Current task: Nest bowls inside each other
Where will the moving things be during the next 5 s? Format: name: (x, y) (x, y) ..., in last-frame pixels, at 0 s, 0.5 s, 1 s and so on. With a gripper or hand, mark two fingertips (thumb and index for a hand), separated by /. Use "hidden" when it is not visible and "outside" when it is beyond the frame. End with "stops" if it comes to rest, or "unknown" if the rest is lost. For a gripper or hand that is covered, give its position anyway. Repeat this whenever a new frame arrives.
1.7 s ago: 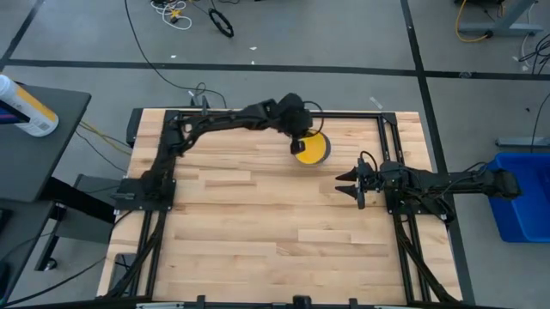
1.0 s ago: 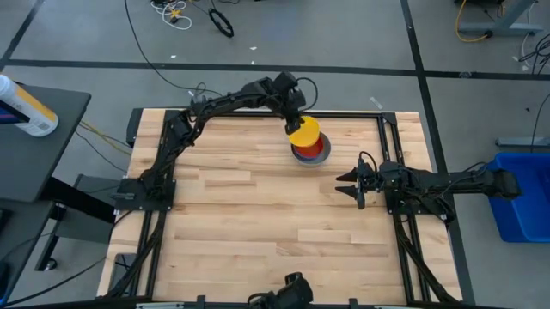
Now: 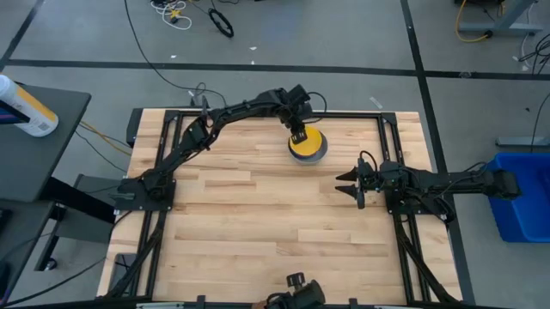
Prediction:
robot's left gripper: (304, 131)/(304, 131) (303, 132)/(304, 136) (308, 121)/(310, 133) (306, 124)/(307, 136) (276, 135)/(276, 150) (228, 184)/(228, 199) (220, 213)/(214, 228) (213, 229)/(204, 242) (219, 210)/(213, 226) (207, 192)/(202, 208) (202, 215)/(191, 230)

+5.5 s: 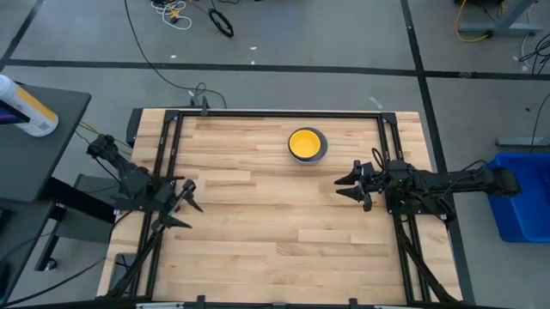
robot's left gripper: (203, 212)/(192, 227) (210, 206)/(202, 221) (214, 183)/(211, 198) (217, 178)/(214, 192) stops
robot's right gripper: (336, 191)/(334, 183) (336, 191)/(334, 182) (336, 191)/(334, 183) (342, 192)/(338, 181) (348, 191)/(344, 179) (346, 182)/(344, 171) stops

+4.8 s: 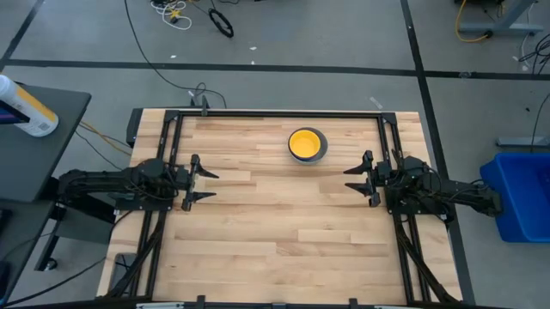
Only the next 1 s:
human hand: outside (1, 280)/(9, 272) (2, 266)/(11, 270)

